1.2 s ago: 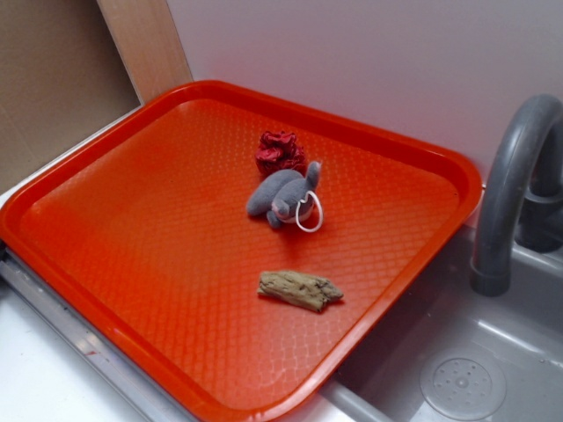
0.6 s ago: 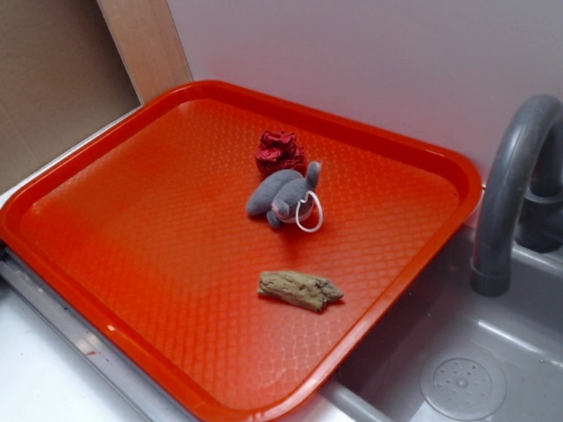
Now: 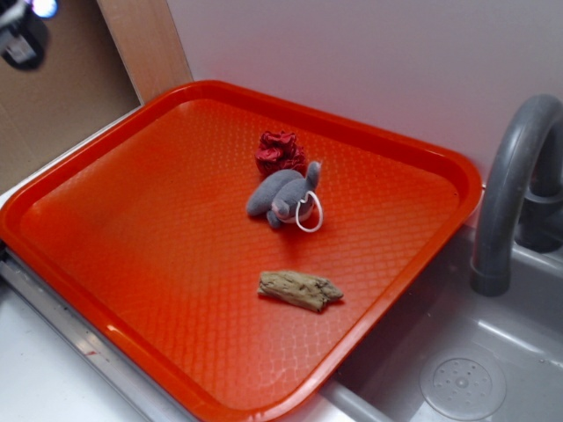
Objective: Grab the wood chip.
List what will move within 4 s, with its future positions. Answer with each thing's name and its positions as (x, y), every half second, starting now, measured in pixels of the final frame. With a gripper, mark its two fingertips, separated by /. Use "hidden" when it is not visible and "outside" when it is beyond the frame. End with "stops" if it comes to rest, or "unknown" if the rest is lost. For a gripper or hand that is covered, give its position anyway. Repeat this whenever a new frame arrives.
wood chip: (299, 290) (299, 290) (299, 290) (299, 290) (299, 292) (298, 291) (291, 295) (229, 175) (192, 103)
gray plush mouse: (285, 196) (285, 196) (285, 196) (299, 211) (309, 220) (308, 216) (308, 216) (288, 207) (276, 202)
robot's right gripper: (48, 3)/(44, 38) (166, 97)/(135, 149) (250, 188)/(221, 250) (296, 250)/(269, 317) (317, 265)/(298, 330) (321, 271)/(306, 319) (309, 284)/(297, 321) (281, 165)/(285, 192) (151, 16)/(166, 27)

